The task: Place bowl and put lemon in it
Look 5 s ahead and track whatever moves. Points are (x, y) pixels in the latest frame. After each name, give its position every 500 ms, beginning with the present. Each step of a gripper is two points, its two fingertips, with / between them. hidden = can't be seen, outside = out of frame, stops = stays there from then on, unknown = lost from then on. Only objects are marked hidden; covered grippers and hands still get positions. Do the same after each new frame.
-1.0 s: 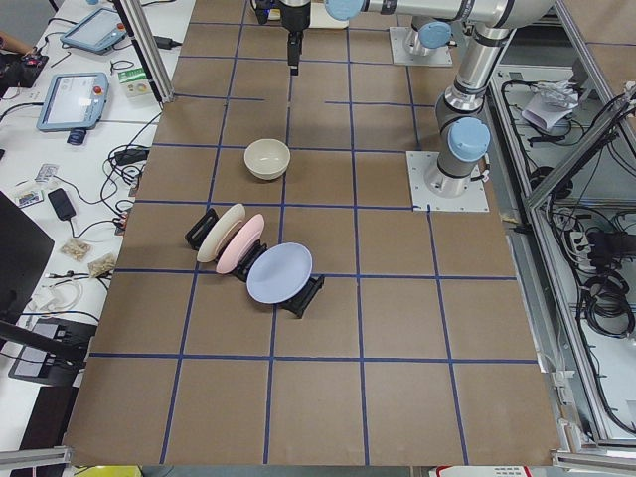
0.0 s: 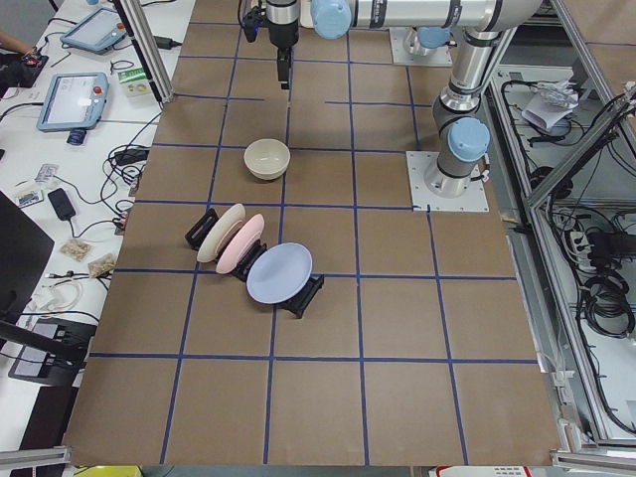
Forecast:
cream bowl: (266, 159) (266, 159) (266, 159) (266, 159) (266, 151) (266, 144) (274, 122) (283, 97) (287, 88) stops
left gripper (near arm): (284, 89)/(284, 80) (277, 124)/(277, 112) (269, 158)/(270, 144) (261, 192)/(262, 176) (261, 180)/(262, 168) (261, 167)/(261, 160) (269, 142)/(269, 137) (279, 115)/(279, 110) (283, 106)/(283, 100) stops

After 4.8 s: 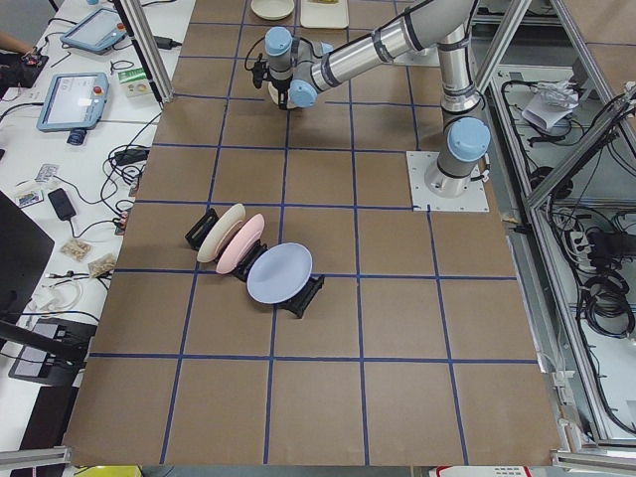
yellow lemon: hidden hidden hidden (292, 67) (290, 78) (289, 89) stops
left gripper (near arm): (283, 109)/(283, 101) (284, 99)/(284, 91) (285, 89)/(285, 81) (285, 81)/(285, 73) stops
right gripper (far arm): outside outside outside (290, 71)/(290, 63) (289, 83)/(289, 74) (288, 94)/(288, 85) (288, 88)/(288, 77) (288, 69)/(288, 58) (288, 58)/(288, 48) (289, 55)/(289, 45) (289, 53)/(289, 44)

